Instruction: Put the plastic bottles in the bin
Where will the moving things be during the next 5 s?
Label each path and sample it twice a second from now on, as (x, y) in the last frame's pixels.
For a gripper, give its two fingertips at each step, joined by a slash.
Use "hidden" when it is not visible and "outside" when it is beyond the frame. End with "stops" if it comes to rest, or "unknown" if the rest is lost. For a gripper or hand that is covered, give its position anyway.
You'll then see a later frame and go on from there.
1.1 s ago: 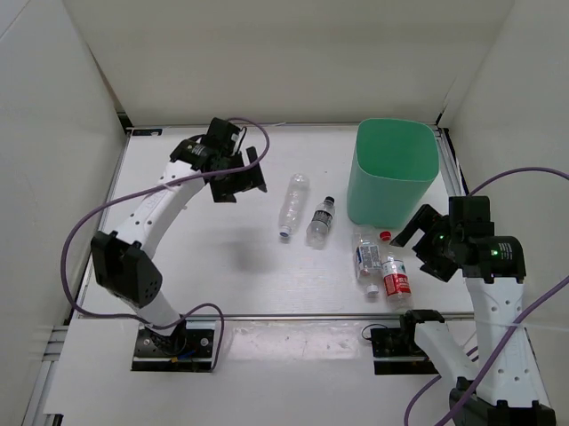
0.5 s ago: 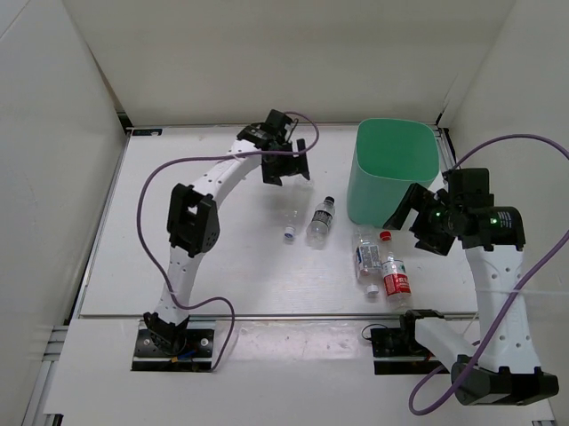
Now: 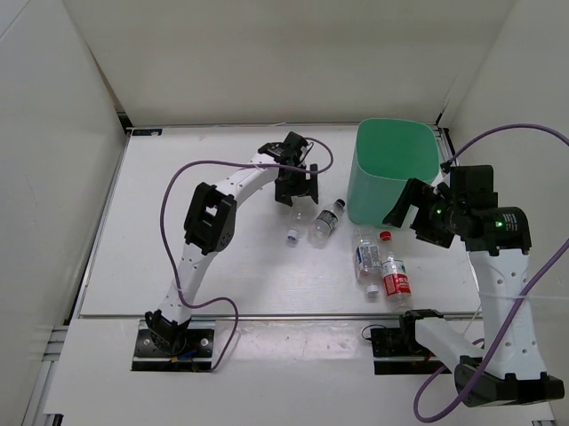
clear unlabeled bottle: (300, 211) (302, 202) (326, 115) (387, 138) (398, 171) (399, 173) (399, 174) (398, 175) (398, 176) hidden hidden
blue-labeled white-capped bottle: (367, 262) (367, 262) (367, 262) (367, 262) (367, 262) (367, 262) (356, 263) stops
red-labeled bottle: (394, 272) (394, 272) (394, 272) (394, 272) (394, 272) (394, 272) (399, 261) (408, 237) (438, 167) (407, 157) (384, 167)
robot's left gripper: (292, 205)/(316, 202) (296, 195)/(310, 193) (315, 64)/(332, 58) (371, 124)/(398, 129) (304, 102)/(338, 106) (265, 150)/(298, 151) (249, 163)/(282, 162) (243, 170)/(276, 167) (232, 181)/(265, 178) (240, 190)/(272, 190) (252, 193)/(283, 195)
robot's right gripper: (385, 220)/(417, 234) (388, 218)/(421, 232) (393, 217)/(426, 234) (403, 217)/(437, 234) (391, 249)/(423, 267) (384, 257)/(413, 276) (384, 270)/(406, 287) (391, 263)/(404, 273) (437, 150)/(450, 162) (405, 136)/(433, 159) (376, 210)/(406, 226)

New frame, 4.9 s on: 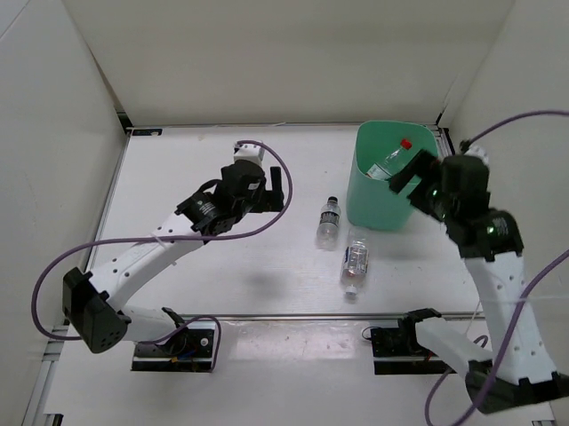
small black-capped bottle: (328, 223) (328, 223) (328, 223) (328, 223) (328, 223) (328, 223) (328, 223) (328, 223) (326, 223) (319, 121) (373, 117)
blue-labeled white-capped bottle: (355, 263) (355, 263) (357, 265) (376, 231) (419, 125) (391, 166) stops
robot's left gripper: (250, 194)/(281, 195) (251, 191)/(282, 193) (242, 197)/(273, 199) (233, 199)/(264, 199) (234, 201)/(265, 200) (252, 194)/(281, 196) (294, 193)/(319, 193) (312, 210)/(333, 208) (324, 224)/(335, 221) (306, 149)/(318, 147) (365, 96)/(383, 100)
robot's right gripper: (391, 178)/(421, 197) (355, 253)/(385, 262) (345, 253)/(371, 259) (356, 251)/(375, 255) (431, 100)/(451, 113) (403, 124)/(433, 144) (389, 167)/(419, 186) (391, 172)/(422, 190) (394, 177)/(426, 193) (399, 177)/(430, 195) (413, 176)/(443, 197)

